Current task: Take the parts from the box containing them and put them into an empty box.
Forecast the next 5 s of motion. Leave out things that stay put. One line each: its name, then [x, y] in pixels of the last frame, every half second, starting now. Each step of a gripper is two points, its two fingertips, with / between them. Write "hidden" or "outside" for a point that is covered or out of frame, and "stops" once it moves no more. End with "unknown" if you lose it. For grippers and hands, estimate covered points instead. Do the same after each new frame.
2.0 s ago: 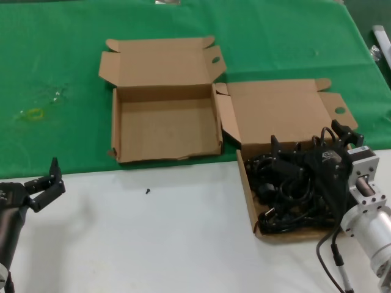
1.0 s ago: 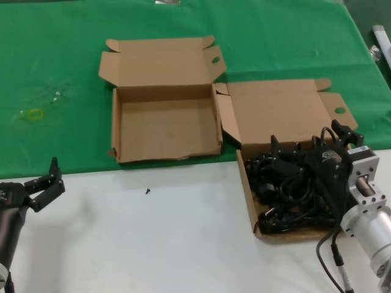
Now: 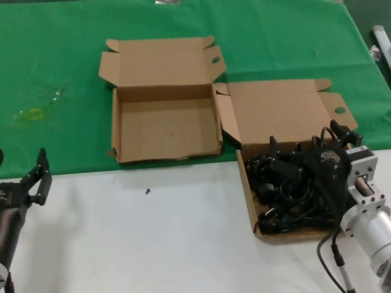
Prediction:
bundled black power cord: [306, 173] [306, 173] [306, 173] [306, 173] [306, 173] [306, 173] [306, 173] [306, 171] [309, 167] [306, 144] [264, 115]
robot's left gripper: outside/[45, 154] [14, 153]/[32, 152] [20, 152]/[27, 151] stops
robot's right gripper: [275, 140]/[333, 125] [275, 138]/[330, 111] [288, 132]/[328, 77] [317, 181]/[318, 110] [339, 208]/[318, 148] [322, 196]/[303, 144] [317, 189]/[301, 147] [312, 179]/[304, 157] [315, 173]/[311, 163] [314, 146]/[312, 136] [265, 120]/[264, 110]

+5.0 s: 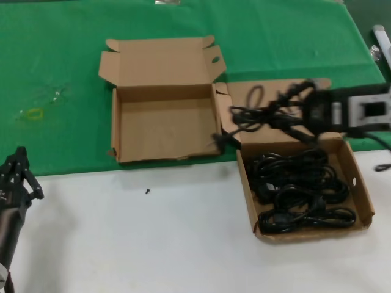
bundled black power cord: [264, 115] [205, 110] [163, 108] [164, 114] [165, 120] [167, 125] stops
robot's left gripper: [21, 152]/[26, 151] [21, 152]/[26, 151] [21, 152]/[26, 151] [21, 152]/[26, 151] [21, 152]/[26, 151] [21, 152]/[26, 151] [21, 152]/[26, 151] [21, 152]/[26, 151] [14, 153]/[32, 152] [2, 156]/[43, 153] outside/[52, 157]
robot's right gripper: [265, 120]/[264, 110] [204, 112]/[203, 102] [169, 112]/[167, 103] [169, 117]/[166, 109] [166, 123]/[163, 111] [169, 127]/[164, 105] [186, 134]/[176, 89] [193, 138]/[183, 83] [189, 140]/[193, 82] [193, 139]/[215, 85] [210, 138]/[247, 92]

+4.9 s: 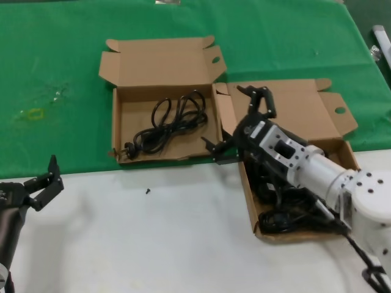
robot's right gripper: [206, 138]/[240, 90] [231, 137]/[279, 102] [267, 139]/[323, 120] [275, 139]/[333, 124] stops

